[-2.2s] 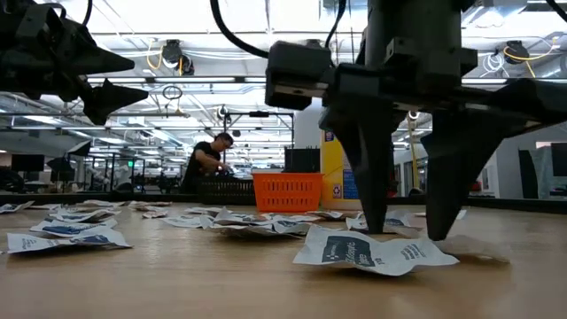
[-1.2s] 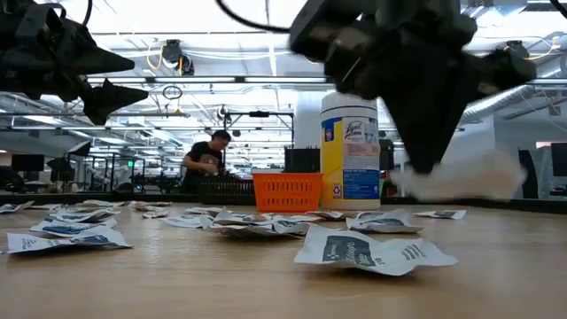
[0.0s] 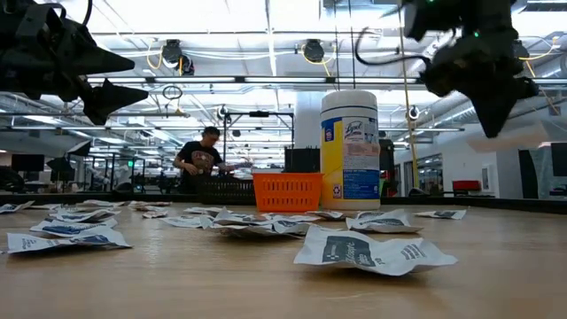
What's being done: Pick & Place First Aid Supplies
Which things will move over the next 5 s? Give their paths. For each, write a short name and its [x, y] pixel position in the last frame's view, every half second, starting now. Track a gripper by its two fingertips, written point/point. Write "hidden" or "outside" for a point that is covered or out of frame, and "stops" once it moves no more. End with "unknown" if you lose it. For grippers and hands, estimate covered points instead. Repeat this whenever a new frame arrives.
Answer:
beige wrapped bandage: [508, 139] [495, 156] [455, 165] [416, 172] [388, 172] hidden hidden hidden hidden hidden hidden
robot's right gripper: [495, 143]/[495, 143] [484, 159]/[484, 159] [441, 170]/[441, 170] [418, 174]/[418, 174] [376, 172]/[376, 172] [356, 176]/[357, 176] [354, 169]/[367, 174] [401, 166]/[414, 168] [466, 176]/[483, 177] [507, 177]/[515, 178] [517, 174]/[504, 176]

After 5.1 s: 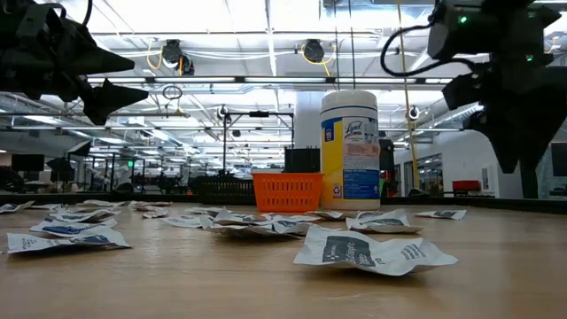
white antiseptic wipe packet: [441, 214] [441, 214] [441, 214] [431, 197] [386, 113] [342, 29] [318, 22] hidden hidden hidden hidden
robot's left gripper: [149, 94]/[136, 65] [149, 94]/[136, 65] [149, 94]/[136, 65] [149, 94]/[136, 65] [149, 94]/[136, 65] [149, 94]/[136, 65] [150, 76]/[135, 42] [149, 38]/outside outside outside outside
robot's right gripper: [527, 176]/[509, 177] [503, 181]/[482, 181] [447, 219]/[432, 213] [437, 226]/[436, 226] [412, 151]/[412, 151] [335, 7]/[335, 7] [318, 16]/[318, 16] outside outside outside outside

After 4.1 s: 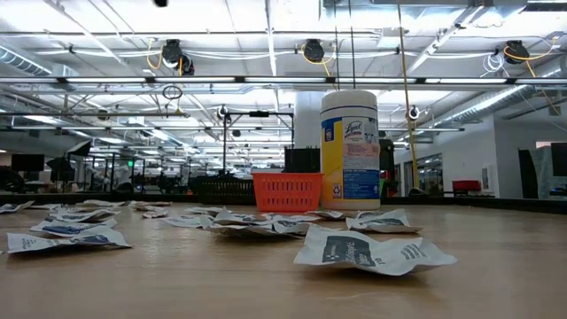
white antiseptic wipe packet: hidden hidden hidden hidden [237, 7] [160, 82] [174, 126] [162, 137] [188, 148] [214, 159] hidden
robot's left gripper: outside outside outside outside outside [177, 86]/[177, 86] [185, 130]/[185, 130] [172, 142]/[172, 142] [194, 158]/[194, 158] [228, 160]/[228, 160] [233, 176]/[234, 176]

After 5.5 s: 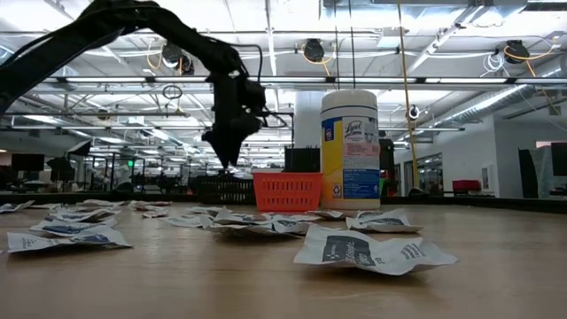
robot's left gripper: [227, 168]/[235, 166] [230, 130]/[234, 125] [229, 121]/[225, 112] [234, 117]/[225, 100] [224, 46]/[213, 16] [208, 15]/outside [197, 11]/outside stops
robot's right gripper: outside outside outside outside outside [331, 122]/[328, 130] [378, 211]/[375, 210] [372, 219]/[372, 219] [365, 190]/[365, 190] [368, 137]/[367, 137] [351, 132]/[356, 142]

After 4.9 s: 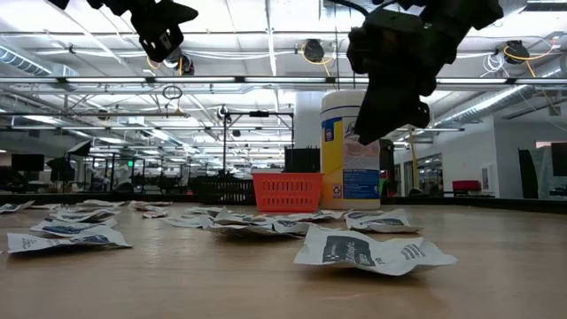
white antiseptic wipe packet: [365, 215] [365, 215] [358, 215] [366, 212] [366, 164] [321, 72] [289, 11] [288, 7] [288, 3] stops
robot's left gripper: [199, 12]/outside [199, 12]/outside [199, 11]/outside [198, 12]/outside [200, 14]/outside [205, 12]/outside [212, 15]/outside [250, 11]/outside outside outside outside
robot's right gripper: [351, 132]/[357, 142] [374, 179]/[372, 181] [365, 224]/[362, 222] [372, 230]/[372, 229] [377, 166]/[377, 166] [319, 88]/[319, 89] outside outside outside stops

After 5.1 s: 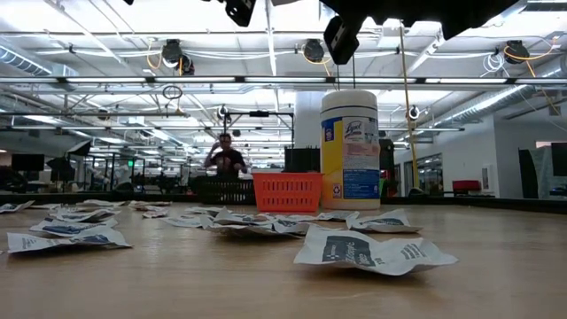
white antiseptic wipe packet: [285, 1] [249, 52] [185, 139] [165, 164] [167, 167] [205, 172] hidden hidden hidden hidden hidden
robot's left gripper: outside [258, 45]/[258, 45] [187, 135]/[187, 135] [169, 163]/[169, 163] [182, 160]/[182, 160] [225, 166]/[225, 166] [225, 171]/[232, 169] [220, 151]/[225, 145] [191, 154]/[191, 147] [193, 99]/[189, 83] [237, 25]/[228, 1]
robot's right gripper: outside outside outside outside outside/[286, 2] outside outside outside outside outside/[305, 22] [334, 56]/[332, 77]

